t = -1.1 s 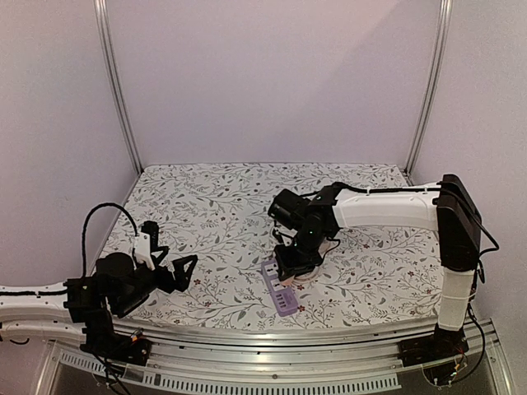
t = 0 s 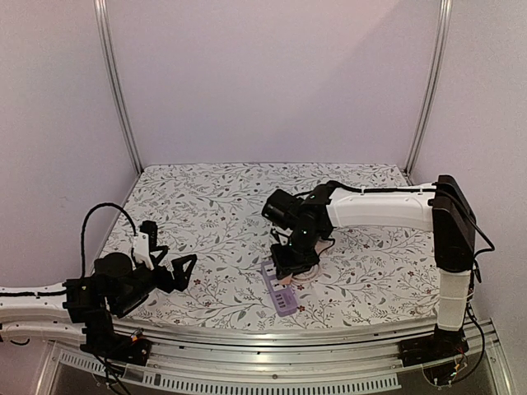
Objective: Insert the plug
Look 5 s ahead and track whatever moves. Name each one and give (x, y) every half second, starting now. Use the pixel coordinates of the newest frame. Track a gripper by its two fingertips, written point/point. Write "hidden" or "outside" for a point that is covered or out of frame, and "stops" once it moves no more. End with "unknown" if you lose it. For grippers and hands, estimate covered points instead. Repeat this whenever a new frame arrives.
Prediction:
robot's left gripper: (168, 249)/(196, 257) (168, 250)/(196, 259) (167, 250)/(196, 259) (167, 249)/(195, 258) (167, 249)/(195, 258) (168, 250)/(196, 259) (168, 250)/(196, 259) (168, 250)/(196, 259) (169, 253)/(198, 262) (166, 220)/(201, 227) (149, 208)/(185, 211)
robot's right gripper: (279, 278)/(288, 276) (280, 281)/(289, 279) (282, 282)/(291, 280) (281, 283)/(291, 281) (281, 285)/(290, 283) (279, 286)/(289, 284) (275, 284)/(290, 281) (273, 283)/(300, 277) (265, 248)/(301, 242) (323, 209)/(357, 206) (342, 211)/(375, 206)

